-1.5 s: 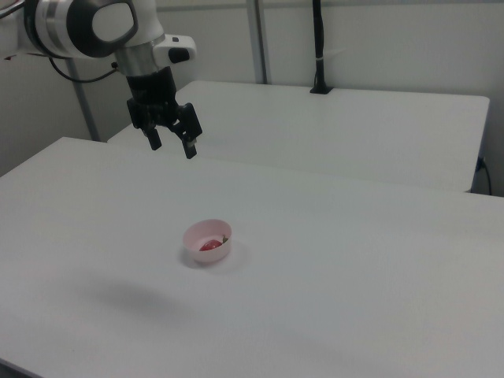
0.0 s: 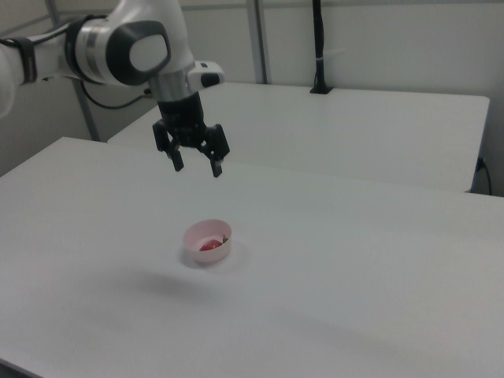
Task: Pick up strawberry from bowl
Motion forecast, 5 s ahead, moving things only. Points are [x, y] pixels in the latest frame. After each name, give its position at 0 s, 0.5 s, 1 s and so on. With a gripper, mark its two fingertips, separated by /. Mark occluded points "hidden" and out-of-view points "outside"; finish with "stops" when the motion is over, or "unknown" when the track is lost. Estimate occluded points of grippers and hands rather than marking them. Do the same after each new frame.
red strawberry: [212, 246] [212, 246] [212, 246] [212, 246] [210, 245] [208, 244] [205, 244] [203, 243] stops
gripper: [217, 175]/[182, 170] [229, 216]/[201, 207] [220, 234]/[202, 221] [220, 241]/[207, 227] [220, 251]/[210, 236] [216, 252]/[208, 241] [213, 239]/[206, 230] [210, 237]/[201, 227] [207, 244]/[196, 235] [205, 237]/[200, 232] [206, 231]/[201, 226]

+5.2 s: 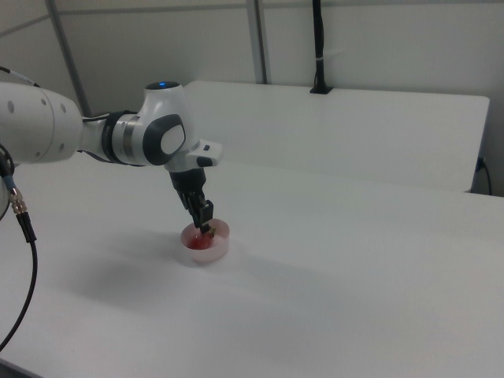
red strawberry: [202, 240] [201, 242] [201, 244] [201, 237] [208, 243] [221, 263] [234, 283] [248, 299] [262, 309] stops
gripper: [206, 231]/[200, 227] [211, 244]/[198, 236] [211, 252]/[200, 245] [211, 240]/[202, 235] [212, 241]/[200, 238] [231, 274]/[217, 271] [240, 291]/[225, 288] [265, 302]/[250, 299] [278, 303]/[250, 298] [266, 254]/[231, 246] [207, 186]/[183, 173]

